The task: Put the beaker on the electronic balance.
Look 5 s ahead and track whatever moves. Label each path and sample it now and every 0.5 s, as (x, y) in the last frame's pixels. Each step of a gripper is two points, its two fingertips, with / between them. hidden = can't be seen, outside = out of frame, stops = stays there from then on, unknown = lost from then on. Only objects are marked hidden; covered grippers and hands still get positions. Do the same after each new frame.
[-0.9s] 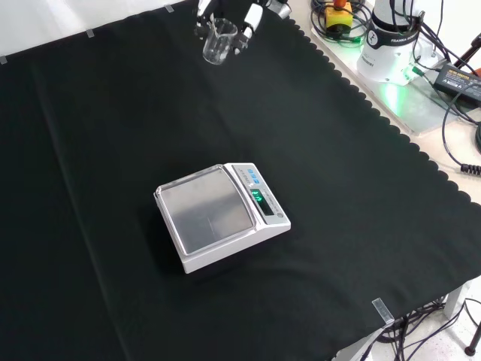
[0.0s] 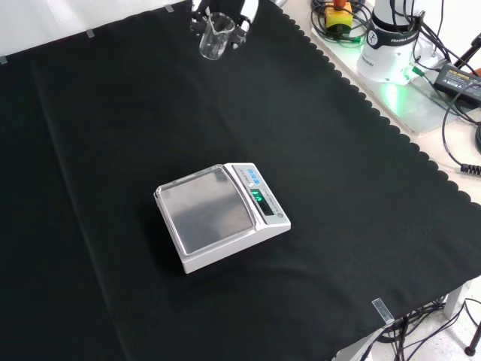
clear glass beaker: (216, 36) (198, 47) (185, 60) (162, 96) (147, 133) (152, 158) (163, 171) (176, 182) (188, 188) (191, 189) (194, 190)
robot gripper: (203, 28)/(232, 39) (184, 41)/(214, 49) (170, 56)/(201, 59) (146, 92)/(179, 93) (131, 131)/(164, 130) (136, 159)/(169, 153) (147, 173)/(178, 163) (160, 184)/(191, 174) (171, 190)/(202, 179) (174, 192)/(205, 181) (177, 193)/(208, 182)

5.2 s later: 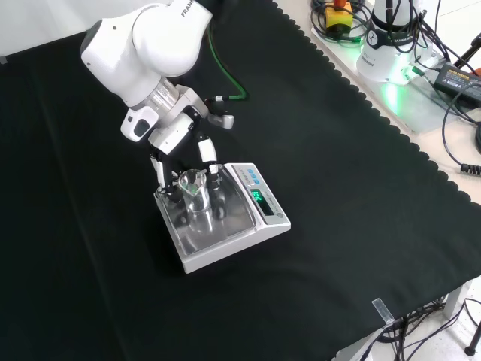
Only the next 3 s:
robot gripper: (178, 194)/(210, 183) (171, 189)/(212, 173) (164, 183)/(215, 164) (161, 160)/(219, 137) (157, 96)/(218, 74) (149, 44)/(211, 28) outside

